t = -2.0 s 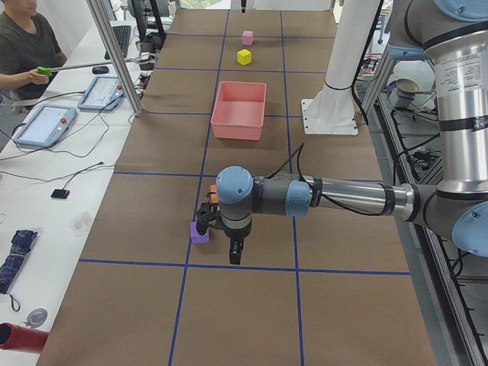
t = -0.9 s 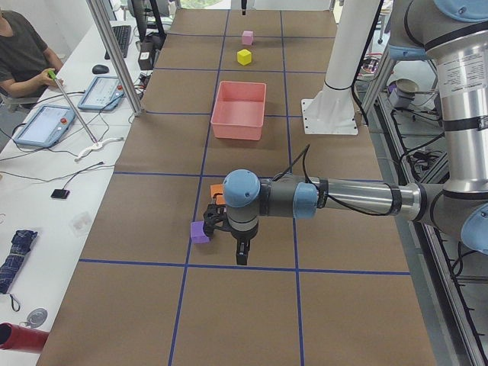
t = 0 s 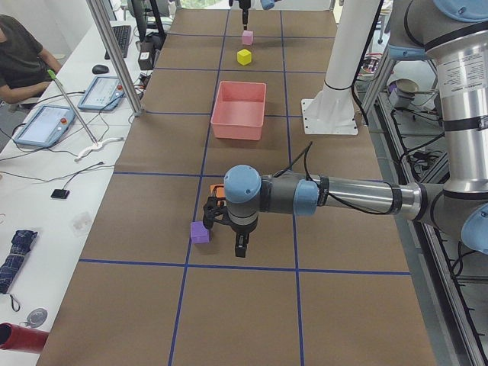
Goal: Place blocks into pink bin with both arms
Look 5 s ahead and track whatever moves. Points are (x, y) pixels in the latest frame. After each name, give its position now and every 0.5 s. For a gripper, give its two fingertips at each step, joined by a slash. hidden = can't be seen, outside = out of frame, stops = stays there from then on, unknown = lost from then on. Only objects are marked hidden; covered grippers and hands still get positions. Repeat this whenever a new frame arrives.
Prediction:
pink block: (247, 37) (247, 38) (246, 39) (246, 39) (246, 39) (246, 39) (246, 39) (246, 39) (246, 40) (241, 38) (236, 35)
robot's left gripper: (242, 251)/(246, 225) (241, 249)/(246, 222) (241, 249)/(246, 222) (242, 248)/(245, 222) (242, 249)/(246, 222) (242, 248)/(246, 221) (242, 248)/(246, 221) (242, 247)/(246, 220) (242, 246)/(246, 220) (241, 238)/(244, 212) (236, 222)/(238, 197)
robot's right gripper: (246, 32)/(247, 26) (245, 39)/(247, 33) (245, 41)/(247, 35) (245, 40)/(246, 33) (247, 38)/(249, 31) (247, 40)/(249, 33) (247, 41)/(249, 35) (246, 42)/(248, 35) (246, 42)/(248, 36) (245, 40)/(246, 36) (238, 34)/(239, 31)

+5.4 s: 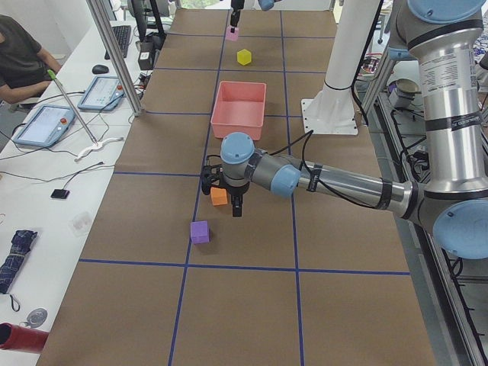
pink block: (232, 34) (239, 59) (247, 83) (249, 90) (251, 103) stops
orange block: (219, 194) (219, 194) (219, 194) (219, 194) (219, 194) (219, 194) (219, 192) (222, 152) (226, 118) (238, 105) (246, 105)
robot's left gripper: (236, 209)/(236, 186) (226, 207)/(226, 186) (219, 203)/(219, 183) (219, 199)/(218, 180) (218, 198)/(217, 181) (218, 201)/(217, 184) (220, 200)/(219, 187) (224, 169)/(222, 159) (228, 119)/(224, 109) (240, 105)/(237, 97) (249, 110)/(246, 102)
robot's right gripper: (230, 38)/(233, 36) (229, 57)/(233, 55) (246, 83)/(249, 79) (248, 90)/(252, 85) (247, 88)/(253, 82) (245, 86)/(250, 80) (235, 62)/(242, 58) (237, 52)/(241, 45) (240, 48)/(244, 41) (241, 51)/(247, 43) (242, 53)/(249, 46)

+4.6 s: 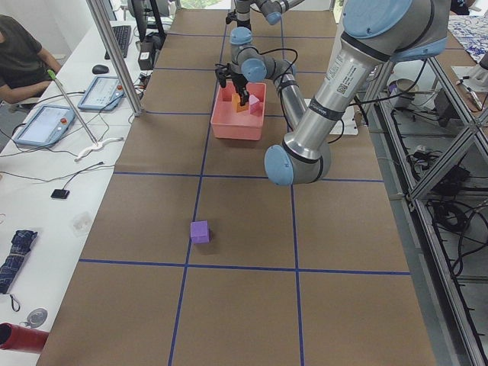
yellow block: hidden hidden (244, 57) (244, 57) (244, 57) (242, 60) (239, 65) (235, 71) (233, 85) (232, 94) (232, 100)
orange block: (240, 103) (247, 106) (250, 111) (249, 121) stops
robot's left gripper: (242, 106)/(239, 98) (251, 110)/(247, 103) (253, 111)/(250, 104) (255, 112)/(250, 101) (254, 111)/(248, 99) (249, 116)/(245, 102) (236, 151)/(238, 135) (213, 189)/(218, 171) (200, 217)/(206, 197) (196, 232)/(198, 212) (193, 238)/(192, 218)
robot's right gripper: (241, 51)/(247, 43) (241, 54)/(249, 47) (238, 57)/(247, 51) (238, 57)/(247, 52) (240, 59)/(249, 53) (242, 59)/(249, 56) (232, 56)/(238, 53) (230, 69)/(237, 65) (231, 87)/(237, 83) (230, 94)/(236, 90) (230, 94)/(237, 90)

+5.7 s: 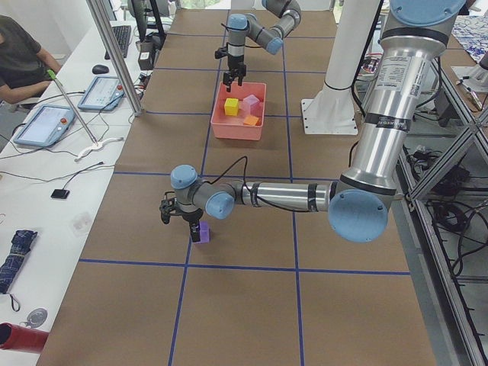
purple block: (200, 232) (204, 193) (209, 156) (223, 133) (237, 111) (237, 113) (238, 117) stops
robot's left gripper: (198, 240)/(197, 221) (199, 225)/(198, 212) (210, 157)/(206, 146) (231, 112)/(226, 102) (238, 115)/(234, 106) (239, 117)/(233, 105) (238, 111)/(233, 95) (224, 158)/(227, 140) (194, 225)/(204, 202) (191, 260)/(201, 234) (193, 265)/(202, 239)
robot's right gripper: (229, 91)/(239, 85) (229, 77)/(240, 72) (231, 63)/(239, 57) (233, 56)/(239, 49) (235, 56)/(240, 49) (235, 55)/(240, 48) (233, 48)/(238, 41) (236, 29)/(240, 23) (240, 14)/(242, 9) (240, 9)/(241, 4) (239, 9)/(240, 4)

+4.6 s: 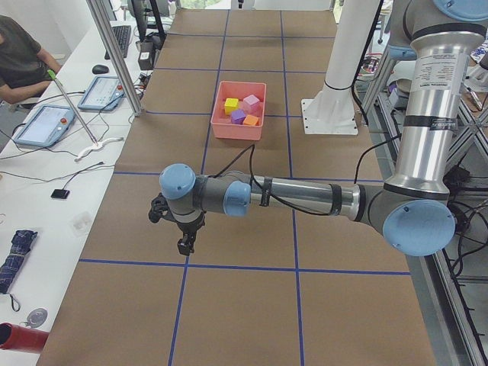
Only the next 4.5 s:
robot's left gripper: (191, 263)/(200, 237) (194, 265)/(203, 239) (202, 260)/(211, 234) (203, 259)/(213, 232) (213, 266)/(221, 239) (215, 267)/(222, 240) (213, 264)/(221, 237) stops

